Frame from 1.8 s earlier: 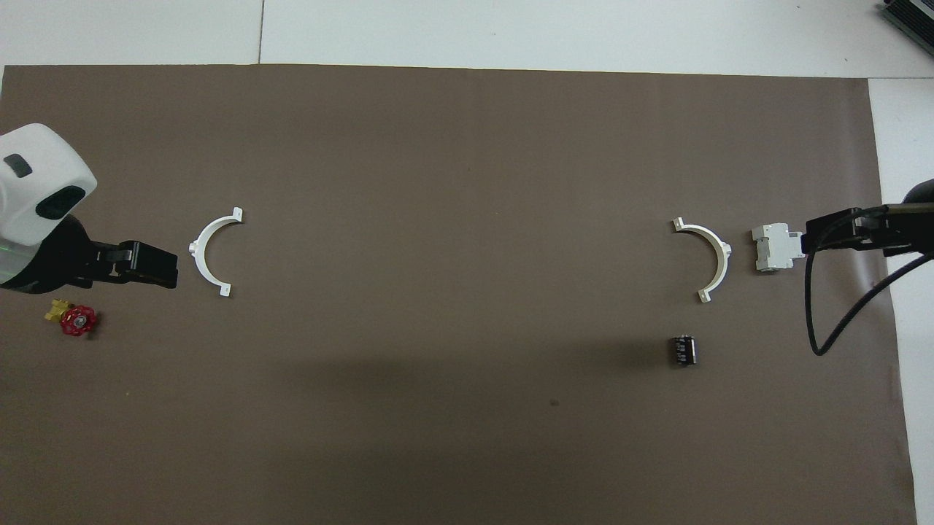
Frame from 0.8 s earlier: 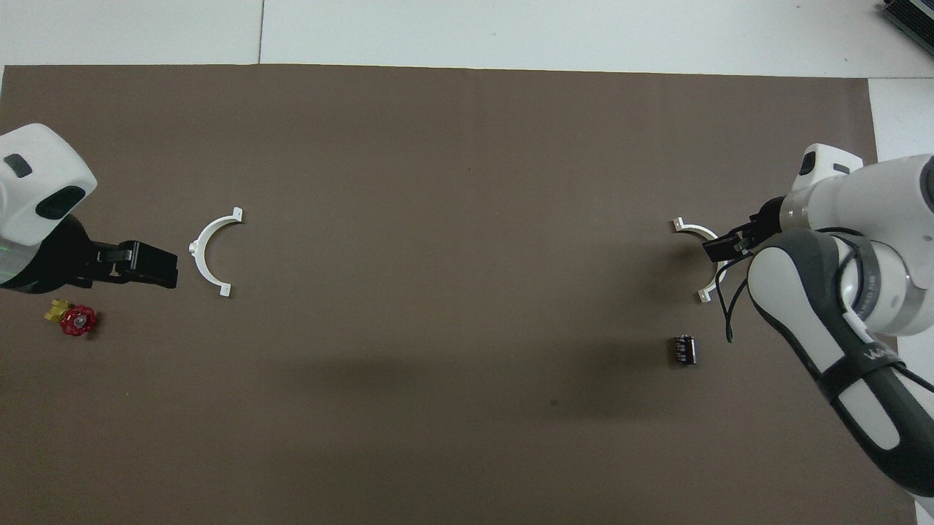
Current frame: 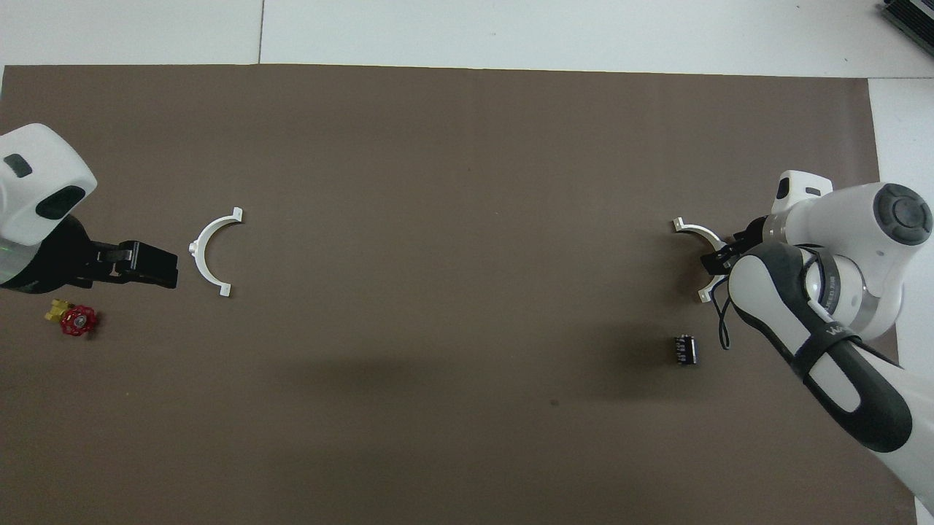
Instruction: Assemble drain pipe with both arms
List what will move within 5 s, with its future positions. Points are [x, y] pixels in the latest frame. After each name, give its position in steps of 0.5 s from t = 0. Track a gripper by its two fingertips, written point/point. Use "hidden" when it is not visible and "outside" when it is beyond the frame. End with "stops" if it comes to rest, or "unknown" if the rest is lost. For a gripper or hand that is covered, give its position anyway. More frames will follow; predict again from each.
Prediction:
white half-ring pipe clamp: [703, 260] [687, 253] [629, 242] [539, 247] [471, 257] [456, 267] stops
robot's left gripper: [165, 275]/[84, 276] [165, 275]/[84, 276] [165, 275]/[84, 276] [165, 275]/[84, 276] [164, 275]/[84, 276] [164, 275]/[84, 276] [164, 275]/[84, 277] [160, 238]/[83, 241] [216, 218]/[158, 225] [203, 230]/[151, 241] [227, 246]/[176, 255]
robot's right gripper: [738, 237]/[708, 258] [724, 239]/[715, 244] [649, 223]/[638, 226] [543, 251]/[531, 251] [490, 254]/[479, 254] [476, 266]/[465, 267] [481, 269]/[453, 272] [565, 234]/[505, 231] [747, 226]/[681, 218] [841, 257]/[773, 250] [902, 246]/[824, 243]

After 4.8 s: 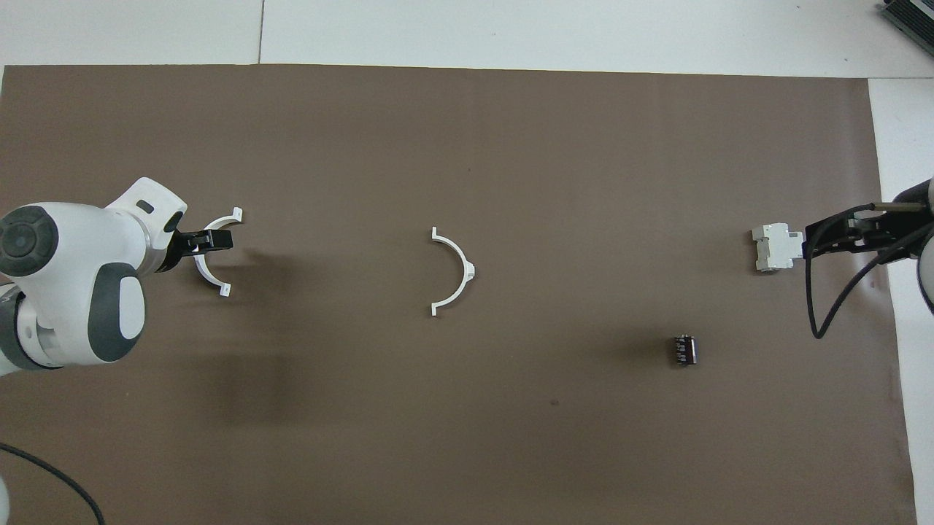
white half-ring pipe clamp: [216, 252] [216, 252] [217, 253] [221, 256] [258, 232] [354, 258] [389, 275] [395, 269] [407, 277] stops
robot's left gripper: [221, 239]/[169, 248] [222, 252]/[171, 255] [215, 253]/[165, 255] [200, 254]/[193, 254] [219, 228]/[215, 228] [342, 268]/[338, 270] [378, 289]/[374, 292] [383, 281]/[379, 283] [400, 289]/[397, 292] stops
robot's right gripper: [883, 254]/[811, 249] [927, 250]/[843, 248] [915, 244]/[832, 243] stops

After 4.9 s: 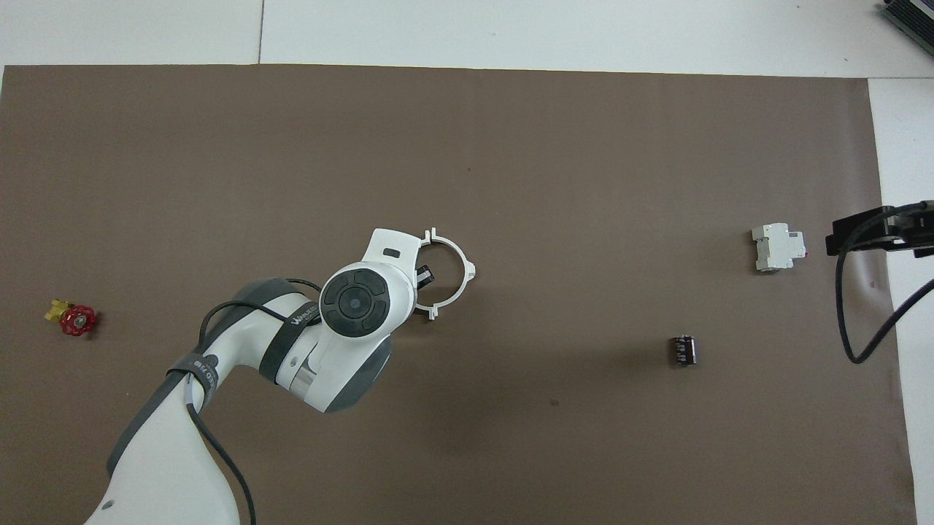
robot's left gripper: [403, 285]/[399, 288] [404, 283]/[400, 286] [404, 283]/[400, 285] [413, 275]/[385, 292] [408, 258]/[361, 283] [311, 241]/[249, 252] [238, 239]/[169, 237] [148, 268]/[67, 262] [183, 270]/[105, 258] [186, 274]/[112, 267] [181, 268]/[107, 258]

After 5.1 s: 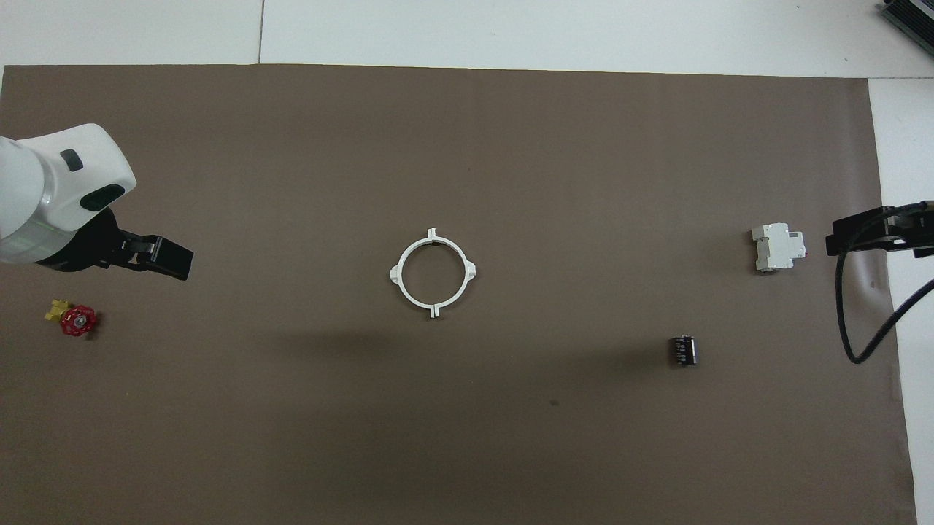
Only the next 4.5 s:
robot's left gripper: [177, 267]/[104, 257] [172, 266]/[97, 256] [140, 277]/[61, 270] [110, 282]/[31, 271] [130, 283]/[51, 269] [125, 282]/[46, 269] stops

